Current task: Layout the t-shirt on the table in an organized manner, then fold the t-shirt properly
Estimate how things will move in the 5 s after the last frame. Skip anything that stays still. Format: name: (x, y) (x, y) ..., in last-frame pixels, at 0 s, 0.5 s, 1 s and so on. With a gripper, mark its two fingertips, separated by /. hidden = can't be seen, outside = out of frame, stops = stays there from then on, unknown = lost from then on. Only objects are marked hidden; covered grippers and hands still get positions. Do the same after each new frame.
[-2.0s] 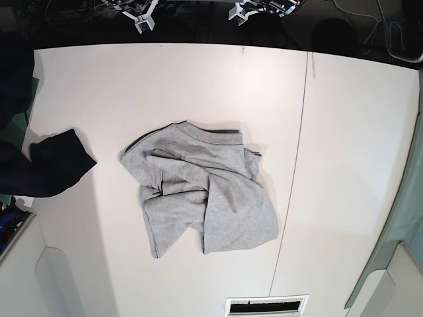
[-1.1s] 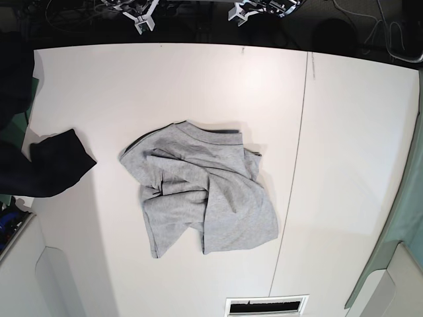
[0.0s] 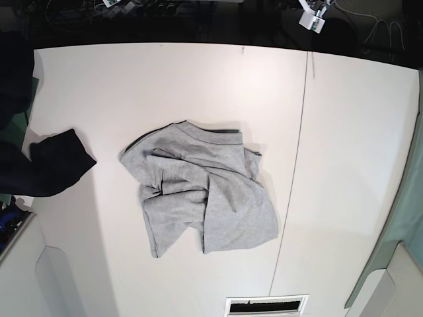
grey t-shirt: (202, 189) (202, 189) (202, 189) (202, 189) (205, 189) (223, 183) (227, 175) (224, 172) (223, 173) (248, 177) (245, 174)
robot's left gripper: (271, 9)/(264, 6) (296, 65)/(284, 59) (252, 115)/(232, 101) (251, 147)/(232, 139) (230, 146)/(228, 146) (321, 199)/(319, 198) (332, 180)/(321, 173) (310, 134)/(297, 127) (292, 133)/(291, 133) (379, 170)/(378, 169) (365, 161)/(364, 160)
robot's right gripper: outside (143, 49)/(143, 49) (175, 176)/(153, 184) (209, 206)/(189, 210) (200, 214)/(200, 214) (141, 271)/(141, 271) (98, 236)/(75, 234) (133, 172)/(113, 169) (132, 185)/(131, 185) (87, 243)/(86, 243) (133, 213)/(113, 211)

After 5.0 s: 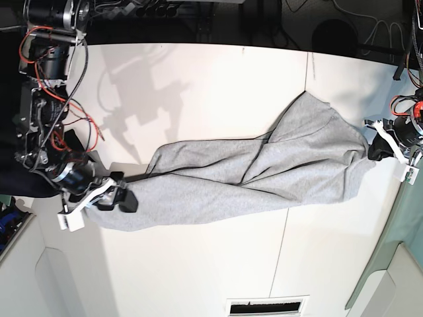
grey t-shirt: (245, 174) (237, 174) (237, 174) (241, 174) (242, 173) (236, 169) (233, 169) (231, 169) (233, 164) (243, 152) (249, 147)
robot's left gripper: (365, 161)/(364, 160) (360, 145)/(349, 140) (334, 127)/(317, 123) (301, 116)/(300, 115) (388, 157)/(388, 157) (354, 130)/(353, 130) (364, 124)/(352, 120) (356, 138)/(344, 137) (341, 144)/(341, 144) (380, 155)/(380, 155) (387, 149)/(378, 147)
robot's right gripper: (133, 213)/(113, 211) (167, 150)/(146, 146) (175, 173)/(161, 171) (170, 186)/(169, 186) (124, 209)/(123, 209) (153, 185)/(142, 185) (232, 154)/(212, 158) (235, 134)/(214, 138) (243, 130)/(243, 130) (290, 90)/(290, 90) (290, 107)/(269, 126)

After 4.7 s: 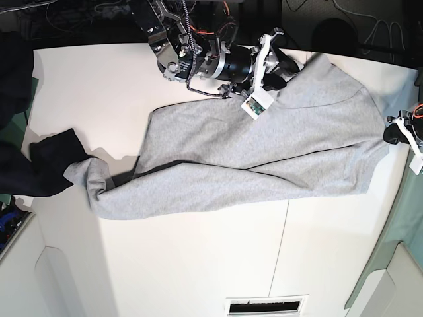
grey t-shirt: (249, 147) (249, 147) (250, 147) (256, 146) (264, 145) (275, 144) (294, 143) (295, 143) (297, 141) (286, 136) (277, 133)
robot's left gripper: (382, 144)/(381, 144) (361, 170)/(352, 164) (262, 134)/(253, 125) (227, 115)/(218, 107) (250, 112)/(250, 112) (275, 100)/(274, 100) (286, 121)/(276, 105) (227, 119)/(214, 107) (233, 99)/(232, 98) (231, 55)/(230, 54) (226, 60)/(223, 48)
robot's right gripper: (299, 80)/(288, 90) (235, 181)/(209, 191) (140, 192)/(115, 195) (109, 196)/(84, 197) (109, 224)/(109, 224) (132, 270)/(105, 270) (135, 208)/(111, 209) (167, 163)/(142, 175) (163, 180)/(161, 181) (145, 262)/(117, 269) (150, 185)/(123, 188)

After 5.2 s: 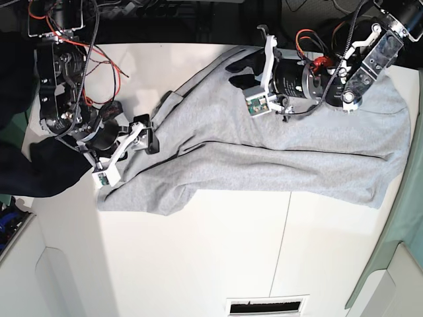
grey t-shirt: (276, 133) (270, 137) (264, 141) (258, 144) (254, 142) (249, 140) (252, 141) (261, 144) (269, 148) (286, 151) (291, 152)
robot's left gripper: (228, 77)/(224, 63) (257, 122)/(250, 110) (288, 140)/(280, 131) (289, 163)/(280, 157) (281, 161)/(273, 154) (283, 168)/(275, 159) (289, 129)/(281, 121) (314, 160)/(306, 154) (308, 175)/(300, 169) (294, 176)/(286, 170) (306, 176)/(299, 170)
robot's right gripper: (156, 157)/(129, 162) (168, 120)/(142, 125) (188, 115)/(186, 115) (169, 118)/(167, 119) (165, 99)/(143, 111) (116, 199)/(92, 200) (130, 184)/(108, 186) (132, 153)/(131, 153) (153, 162)/(151, 163) (236, 107)/(233, 110) (250, 113)/(233, 132)

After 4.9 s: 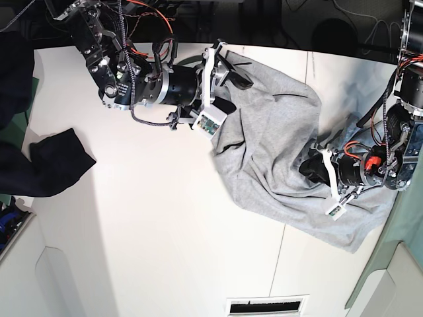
grey t-shirt: (291, 152) (291, 152) (291, 152) (291, 152) (284, 151) (258, 152) (254, 152) (255, 151) (267, 141) (275, 135) (275, 136)
robot's left gripper: (303, 176)/(296, 170) (307, 162)/(300, 156) (306, 153)/(299, 147) (305, 142)/(298, 136) (304, 134)/(297, 128) (297, 119)/(290, 112) (317, 110)/(310, 104) (276, 123)/(272, 121) (333, 134)/(330, 132) (334, 159)/(331, 158) (331, 176)/(328, 174)
robot's right gripper: (253, 94)/(238, 115) (239, 115)/(220, 129) (249, 97)/(240, 103) (255, 116)/(255, 117) (184, 189)/(183, 189) (77, 190)/(63, 188) (149, 188)/(130, 190) (172, 204)/(171, 204) (150, 155)/(150, 155) (219, 110)/(219, 110) (230, 200)/(230, 201)

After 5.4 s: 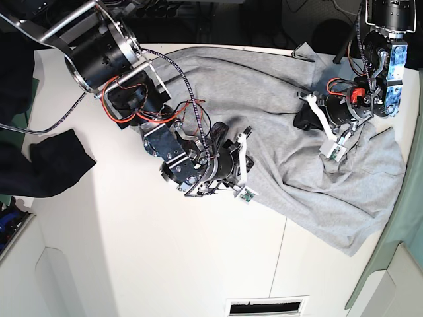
grey t-shirt: (276, 137) (276, 138) (275, 139) (275, 140) (274, 138) (270, 142) (265, 148) (260, 151) (255, 152) stops
robot's left gripper: (294, 127)/(290, 126) (321, 142)/(318, 141) (319, 177)/(315, 177) (322, 194)/(318, 193) (319, 114)/(316, 112) (350, 154)/(349, 154) (301, 195)/(300, 194) (305, 240)/(299, 236) (324, 169)/(314, 164) (336, 134)/(325, 130) (336, 129)/(325, 124)
robot's right gripper: (250, 174)/(250, 174) (210, 158)/(209, 158) (237, 81)/(237, 81) (242, 200)/(242, 201) (232, 192)/(232, 192) (192, 189)/(192, 189) (201, 143)/(201, 143) (147, 173)/(137, 174) (118, 135)/(105, 135) (148, 125)/(129, 128) (183, 202)/(182, 202)

